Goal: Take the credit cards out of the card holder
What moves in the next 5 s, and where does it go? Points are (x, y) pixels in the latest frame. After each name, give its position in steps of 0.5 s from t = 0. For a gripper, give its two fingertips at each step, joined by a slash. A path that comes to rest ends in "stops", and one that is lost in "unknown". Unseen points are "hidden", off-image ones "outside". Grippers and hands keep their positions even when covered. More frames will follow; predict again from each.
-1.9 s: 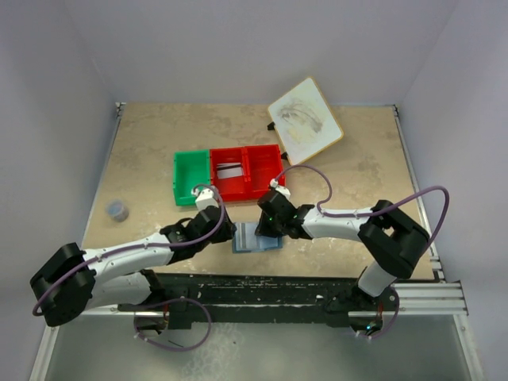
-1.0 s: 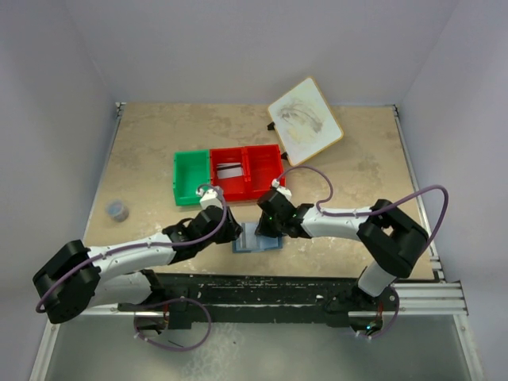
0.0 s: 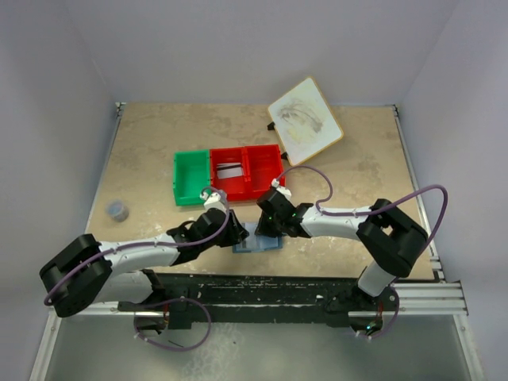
robot's left gripper: (240, 235)/(248, 233) (239, 235)/(247, 233) (240, 235)/(248, 234) (245, 238)/(252, 237) (244, 237)/(251, 235) (245, 236)/(251, 233) (244, 236)/(249, 231) (246, 236)/(250, 231) (253, 230)/(259, 227) (262, 230)/(268, 227) (277, 219)/(284, 216)
robot's right gripper: (257, 232)/(257, 232) (257, 232)/(257, 232) (257, 232)/(257, 232) (257, 231)/(257, 231) (258, 230)/(258, 230) (260, 230)/(260, 230) (260, 230)/(260, 230) (260, 229)/(260, 229) (262, 233)/(262, 233) (284, 226)/(285, 227) (293, 226)/(295, 227)

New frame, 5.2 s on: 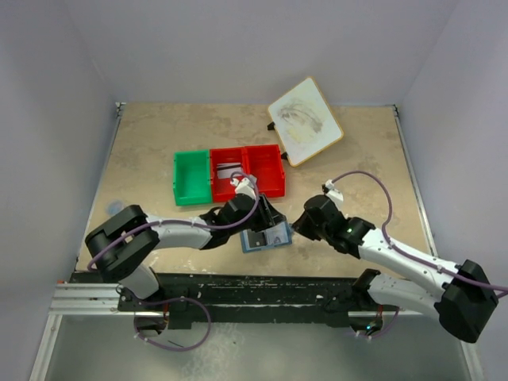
robot's left gripper: (277, 220)/(285, 218) (247, 221)/(255, 219) (239, 234)/(246, 232) (240, 233)/(243, 233) (235, 230)/(238, 229) (245, 234)/(248, 234) stops
robot's right gripper: (293, 225)/(295, 226) (265, 230)/(266, 230) (264, 229)/(266, 230) (262, 231)/(263, 232) stops

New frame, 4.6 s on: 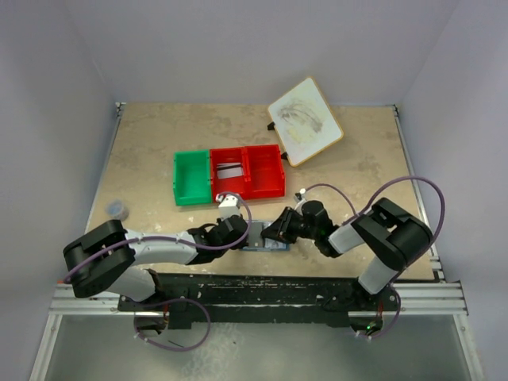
blue card holder: (265, 236) (264, 235) (264, 233) (266, 238) (268, 241) (270, 244) (272, 247) stops
black credit card: (256, 235) (256, 234) (257, 233) (259, 236) (262, 237) (265, 240) (267, 243) (269, 244) (272, 246) stops
robot's left gripper: (246, 235)/(248, 235) (247, 235)/(248, 235) (249, 234)/(251, 234) (249, 233)/(250, 233) (250, 234)/(251, 234) (248, 235)/(249, 235) (254, 232)/(262, 233) (264, 236)/(269, 236) (259, 234)/(264, 234) (255, 234)/(261, 234) (266, 240)/(271, 240)
robot's right gripper: (261, 233)/(263, 234) (263, 230)/(265, 232) (263, 229)/(263, 229) (266, 235)/(266, 235) (270, 237)/(270, 237) (273, 241)/(273, 241) (273, 244)/(273, 244) (274, 244)/(274, 244) (280, 246)/(280, 246) stops

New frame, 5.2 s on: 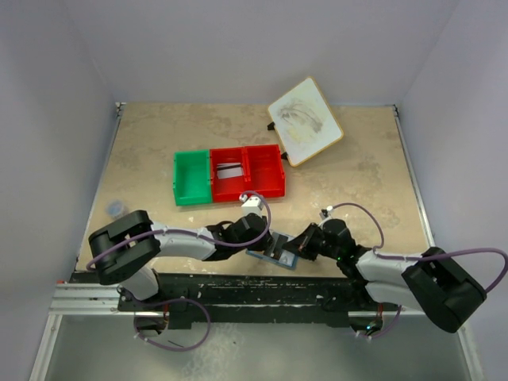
black credit card: (275, 246) (276, 245) (278, 240) (286, 215) (273, 189) (225, 161) (195, 159) (191, 164) hidden hidden hidden
robot's left gripper: (268, 240)/(273, 241) (269, 240)/(272, 240) (267, 239)/(271, 239) (255, 236)/(262, 236) (212, 204)/(225, 202) (162, 208)/(180, 197) (140, 209)/(156, 194) (123, 209)/(138, 191) (116, 208)/(132, 191) (116, 208)/(132, 190) (120, 206)/(136, 189)
robot's right gripper: (283, 246)/(283, 246) (279, 243)/(281, 244) (279, 240)/(279, 240) (290, 230)/(290, 230) (282, 181)/(282, 181) (225, 157)/(225, 157) (189, 153)/(189, 153) (193, 162)/(193, 162) (195, 167)/(195, 167) (196, 170)/(196, 168) (197, 175)/(200, 166)

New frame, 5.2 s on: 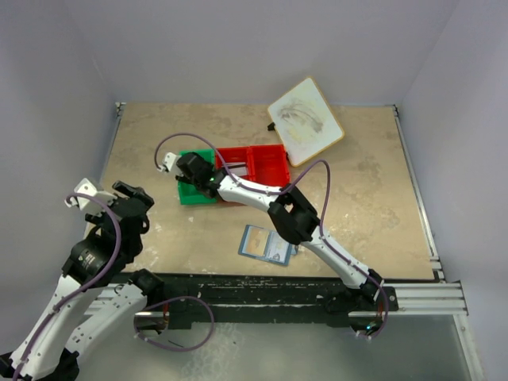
robot's left gripper: (123, 205)/(140, 188) (127, 204)/(144, 187) (129, 204)/(146, 188) (162, 201)/(180, 190) (212, 212)/(229, 209) (233, 225)/(249, 225) (238, 233)/(253, 234) (251, 256)/(264, 258) (238, 246)/(257, 250) (250, 237)/(268, 241) (265, 264)/(280, 268)
robot's right gripper: (199, 172)/(203, 163) (202, 173)/(207, 159) (197, 168)/(206, 153) (246, 186)/(260, 182) (266, 235)/(278, 237) (270, 242)/(278, 245) (282, 239)/(293, 243) (265, 215)/(275, 217) (270, 206)/(282, 207) (286, 236)/(298, 241) (258, 214)/(269, 216)

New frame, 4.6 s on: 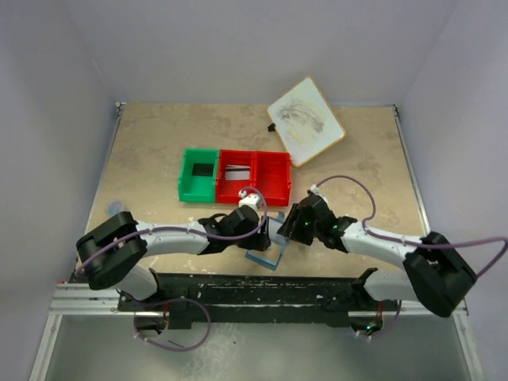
robot's left gripper: (253, 241)/(270, 245) (263, 264)/(279, 268) (234, 223)/(250, 224) (250, 226)/(256, 228) (255, 227)/(260, 229) (251, 234)/(254, 235) (251, 232)/(253, 233) (250, 232)/(252, 232) (245, 234)/(247, 234) stops
robot's right gripper: (278, 232)/(290, 237) (256, 212)/(267, 213) (272, 228)/(280, 231) (265, 232)/(270, 236) (263, 234)/(266, 237) (263, 236)/(264, 237) (264, 237)/(264, 237) (267, 242)/(267, 242) (269, 242)/(270, 243) (266, 240)/(267, 241) (264, 240)/(264, 240)

